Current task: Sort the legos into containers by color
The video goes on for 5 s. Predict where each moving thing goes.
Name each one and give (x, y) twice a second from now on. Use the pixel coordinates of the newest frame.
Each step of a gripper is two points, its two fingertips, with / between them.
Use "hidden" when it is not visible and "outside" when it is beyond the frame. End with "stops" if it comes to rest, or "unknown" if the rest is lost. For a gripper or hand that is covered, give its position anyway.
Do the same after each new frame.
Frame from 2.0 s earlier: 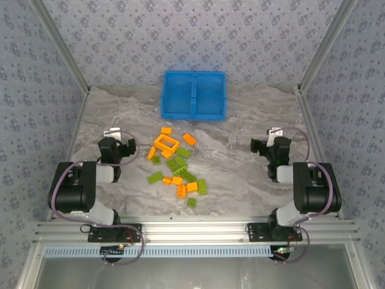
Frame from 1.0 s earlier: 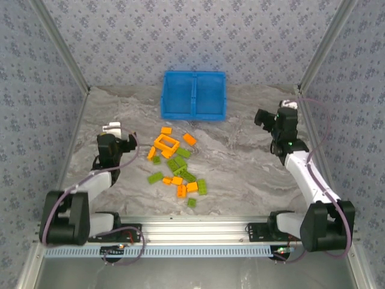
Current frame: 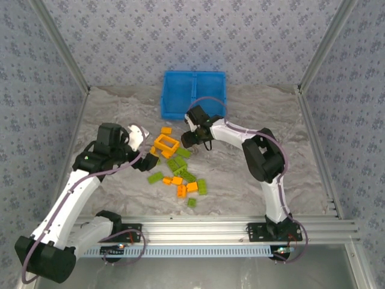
orange rectangular brick: hidden hidden (203, 96) (206, 109) (203, 110) (203, 110) (203, 110) (203, 110) (203, 110) (206, 112) (206, 112)
orange window frame piece: (167, 143) (167, 143) (167, 143) (167, 143) (167, 143) (167, 143) (169, 141) (193, 108) (211, 93) (208, 98) (208, 98)
robot's left gripper: (140, 143)/(157, 156) (135, 142)/(152, 156) (126, 138)/(147, 150) (123, 140)/(145, 140) (145, 144)/(157, 141) (152, 141)/(162, 141) (157, 141)/(161, 141) (181, 107)/(184, 108) (196, 84)/(200, 85) (195, 83)/(202, 84) (158, 106)/(174, 109)
robot's right gripper: (186, 143)/(199, 138) (191, 142)/(195, 140) (206, 97)/(211, 97) (203, 98)/(213, 97) (206, 109)/(224, 106) (213, 139)/(233, 134) (214, 137)/(234, 132) (219, 133)/(241, 129) (231, 136)/(254, 136) (230, 139)/(253, 138) (192, 161)/(209, 149)

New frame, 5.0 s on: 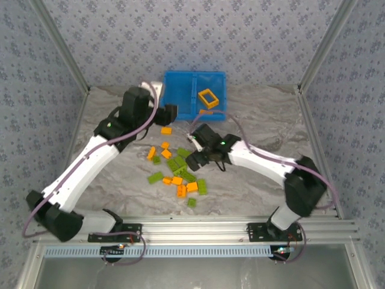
green rectangular brick: (183, 152) hidden (183, 147) (178, 127) (173, 107) (171, 98) (174, 107) (175, 110) (175, 110) (175, 110) hidden
orange sloped brick: (166, 130) (166, 130) (166, 130) (166, 130) (166, 130) (166, 130) (166, 130) (166, 130) hidden hidden (200, 90)
robot's left gripper: (158, 104)/(174, 107) (133, 142)/(156, 147) (135, 142)/(158, 146) (136, 141)/(159, 144) (134, 142)/(157, 143) (131, 150)/(153, 150) (137, 151)/(159, 148) (154, 135)/(173, 136) (160, 133)/(171, 134) (162, 132)/(170, 133) (193, 95)/(201, 97)
robot's right gripper: (192, 161)/(209, 149) (183, 155)/(194, 145) (188, 154)/(192, 149) (198, 127)/(204, 125) (177, 91)/(183, 89) (168, 106)/(175, 105) (169, 99)/(180, 97) (195, 133)/(214, 124) (206, 140)/(227, 131) (205, 140)/(226, 132) (210, 133)/(233, 128)

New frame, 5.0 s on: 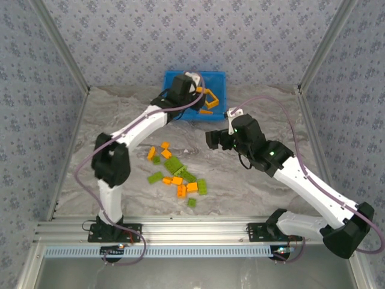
orange sloped brick: (200, 90) hidden (218, 110) stops
narrow orange brick: (152, 153) hidden (152, 153) (152, 153) hidden hidden hidden hidden hidden hidden (218, 105)
robot's left gripper: (193, 95)/(202, 97) (204, 97)/(214, 100) (199, 97)/(211, 100) (151, 139)/(164, 140) (144, 155)/(155, 155) (151, 153)/(155, 153) (182, 116)/(186, 117) (209, 95)/(214, 96) (208, 99)/(217, 101) (189, 91)/(201, 94) (153, 134)/(175, 140)
robot's right gripper: (210, 133)/(233, 128) (223, 137)/(247, 134) (222, 138)/(246, 135) (212, 138)/(234, 134) (209, 139)/(231, 136) (209, 139)/(231, 136) (213, 136)/(236, 135) (226, 138)/(249, 138) (227, 137)/(250, 137) (204, 166)/(224, 160) (196, 194)/(212, 184)

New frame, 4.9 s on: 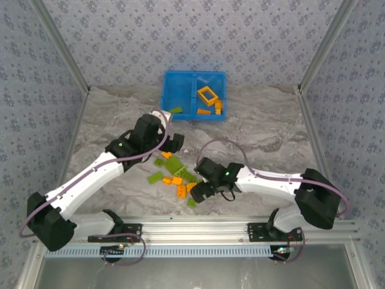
long green studded brick: (202, 187) hidden hidden (172, 93) hidden (177, 107) stops
small green square brick: (159, 162) (159, 162) (159, 162) (159, 162) (159, 162) hidden (159, 162) hidden (155, 155) hidden hidden
robot's left gripper: (158, 129)/(180, 136) (147, 137)/(170, 142) (148, 135)/(171, 140) (132, 143)/(155, 143) (128, 154)/(151, 153) (138, 162)/(157, 159) (149, 162)/(163, 159) (153, 162)/(162, 160) (152, 154)/(158, 153) (174, 89)/(180, 89) (178, 93)/(184, 92)
robot's right gripper: (197, 194)/(214, 183) (200, 190)/(209, 185) (204, 169)/(209, 167) (175, 102)/(181, 101) (173, 104)/(180, 103) (170, 97)/(181, 94) (181, 124)/(197, 116) (181, 131)/(197, 123) (185, 129)/(203, 122) (207, 131)/(228, 127) (221, 133)/(243, 130)

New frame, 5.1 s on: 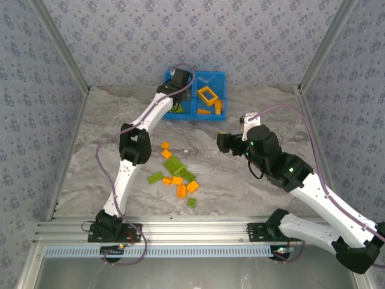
small orange brick: (167, 154) (167, 154) hidden hidden hidden hidden (203, 108) stops
robot's left gripper: (177, 93)/(185, 93) (166, 80)/(180, 78) (125, 123)/(149, 126) (121, 146)/(145, 149) (127, 144)/(150, 146) (132, 143)/(154, 144) (132, 149)/(155, 149) (147, 149)/(167, 147) (157, 144)/(171, 144) (161, 144)/(167, 144) (164, 145)/(169, 145)
robot's right gripper: (221, 134)/(243, 131) (207, 140)/(227, 134) (163, 151)/(178, 141) (164, 157)/(173, 150) (169, 150)/(175, 146) (205, 96)/(212, 95) (201, 101)/(210, 101) (205, 100)/(220, 100) (216, 136)/(235, 133) stops

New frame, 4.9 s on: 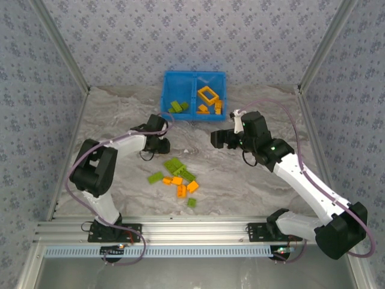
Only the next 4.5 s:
green rectangular brick: (170, 166) (170, 166) (170, 166) (170, 166) (170, 166) hidden hidden (169, 113) hidden (175, 99)
robot's left gripper: (161, 149)/(166, 149) (193, 103)/(198, 104) (206, 93)/(215, 95) (201, 93)/(212, 95) (146, 114)/(160, 116) (115, 145)/(132, 143) (115, 146)/(134, 143) (117, 147)/(140, 143) (120, 150)/(142, 146) (121, 152)/(144, 149)
robot's right gripper: (213, 135)/(233, 132) (217, 132)/(237, 130) (223, 135)/(244, 134) (218, 139)/(239, 137) (176, 166)/(190, 156) (165, 172)/(173, 165) (166, 171)/(171, 166) (168, 133)/(173, 130) (173, 98)/(178, 97) (170, 89)/(177, 87)

